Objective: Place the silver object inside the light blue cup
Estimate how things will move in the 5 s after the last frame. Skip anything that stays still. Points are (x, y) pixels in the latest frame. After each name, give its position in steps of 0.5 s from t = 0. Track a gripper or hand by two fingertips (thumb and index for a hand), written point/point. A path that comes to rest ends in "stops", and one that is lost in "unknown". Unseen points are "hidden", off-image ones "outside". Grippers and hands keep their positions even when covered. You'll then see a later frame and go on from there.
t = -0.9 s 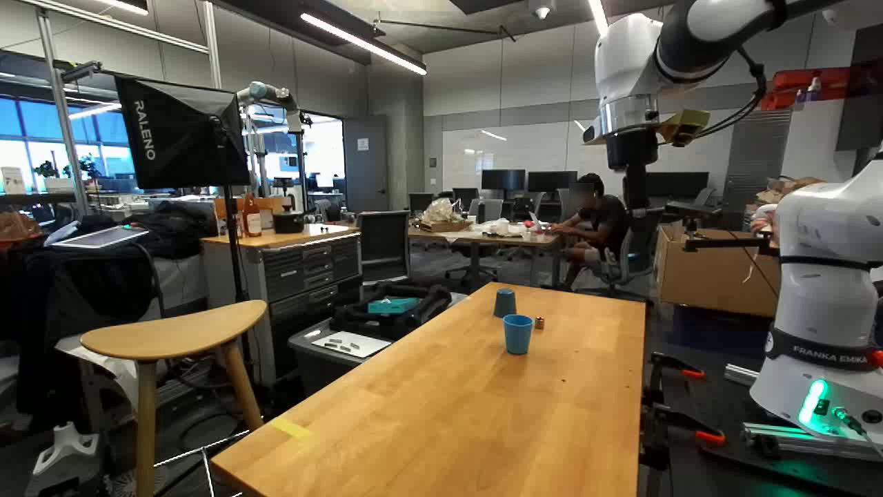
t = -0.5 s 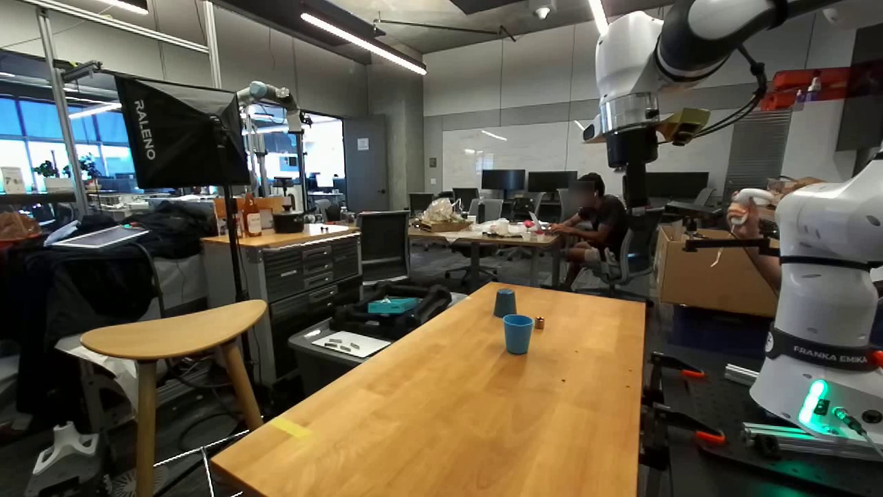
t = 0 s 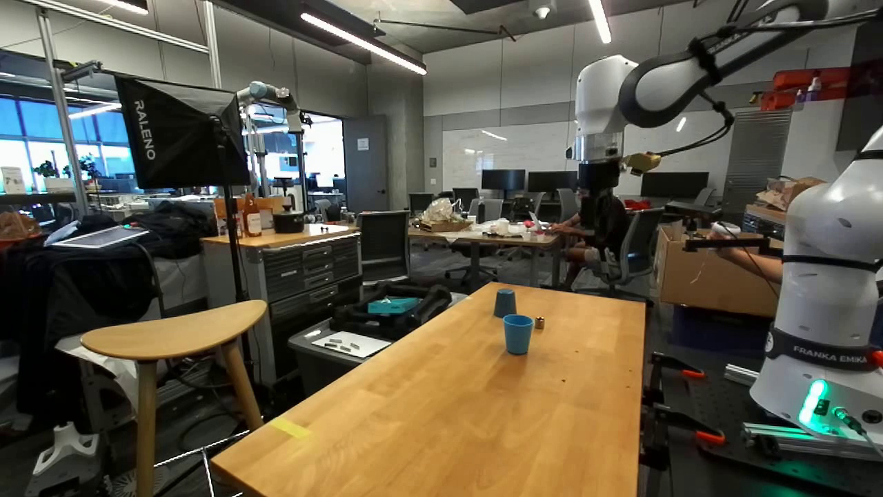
small silver object: (539, 323) (539, 323) (539, 323) (539, 323) (539, 323) (539, 323) (539, 323) (541, 322) (531, 301) (527, 299) (527, 312)
operator's hand: (717, 228)/(704, 235) (734, 212)/(723, 219) (696, 240)/(685, 249) (694, 256)/(682, 264) (693, 268)/(680, 275) (698, 272)/(685, 277) (702, 271)/(688, 276) (704, 246)/(692, 252) (711, 227)/(697, 232) (704, 231)/(691, 242) (693, 234)/(679, 245)
gripper: (602, 235)/(593, 246) (591, 244)/(570, 252) (586, 266)/(562, 275) (568, 288)/(541, 295) (563, 305)/(535, 310) (554, 319)/(526, 322) (547, 324)/(531, 325) (546, 323)/(537, 324) (537, 306)/(527, 307) (530, 295)/(520, 296) (535, 319)/(525, 320)

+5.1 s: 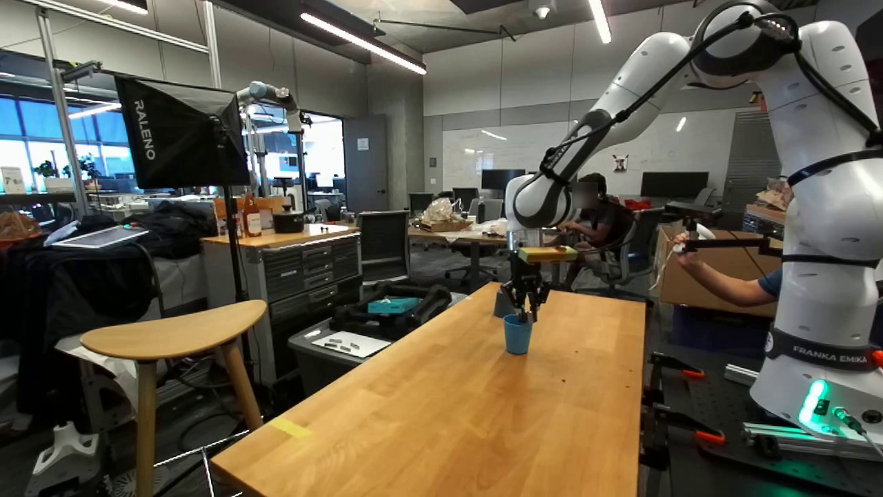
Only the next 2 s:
operator's hand: (691, 233)/(676, 242) (687, 236)/(671, 247) (686, 239)/(671, 250) (696, 228)/(682, 238) (713, 196)/(699, 203)
gripper: (534, 321)/(524, 322) (529, 321)/(519, 322) (521, 325)/(511, 326) (524, 326)/(512, 327) (519, 301)/(518, 301)

